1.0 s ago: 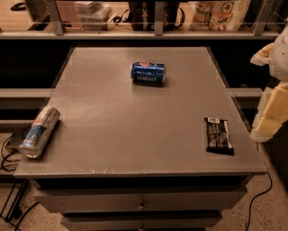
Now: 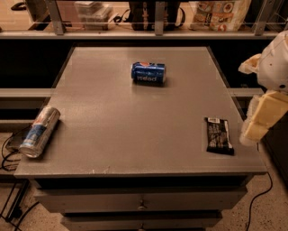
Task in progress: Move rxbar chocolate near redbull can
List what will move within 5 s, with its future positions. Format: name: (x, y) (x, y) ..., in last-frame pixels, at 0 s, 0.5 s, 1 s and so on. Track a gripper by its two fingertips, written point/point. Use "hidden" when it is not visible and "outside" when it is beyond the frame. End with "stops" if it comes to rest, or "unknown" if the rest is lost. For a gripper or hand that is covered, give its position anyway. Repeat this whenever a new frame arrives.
black rxbar chocolate bar: (219, 136) (219, 136) (219, 136) (219, 136) (219, 136) (219, 135) (220, 134) (214, 123) (194, 88) (181, 87) (168, 86)
robot gripper: (246, 141)/(241, 69) (233, 148)/(229, 81) (220, 155)/(217, 93) (216, 156)/(218, 100) (218, 153)/(221, 107) (218, 150)/(221, 112) (218, 147)/(220, 116) (212, 134)/(213, 107) (192, 102)/(192, 71) (179, 101)/(179, 69) (167, 99)/(166, 68)

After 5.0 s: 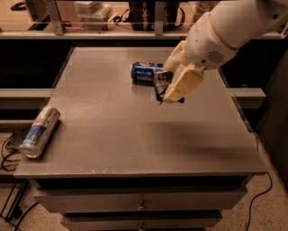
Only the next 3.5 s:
black rxbar chocolate bar: (168, 86) (149, 90) (130, 93) (116, 96) (104, 107) (89, 118) (80, 125) (70, 132)
robot gripper: (167, 99)/(166, 68) (148, 103)/(147, 72) (129, 106)/(129, 76) (116, 109)/(116, 81) (103, 119)/(103, 91) (88, 129)/(89, 100) (77, 136)/(81, 100) (66, 143)/(73, 99)

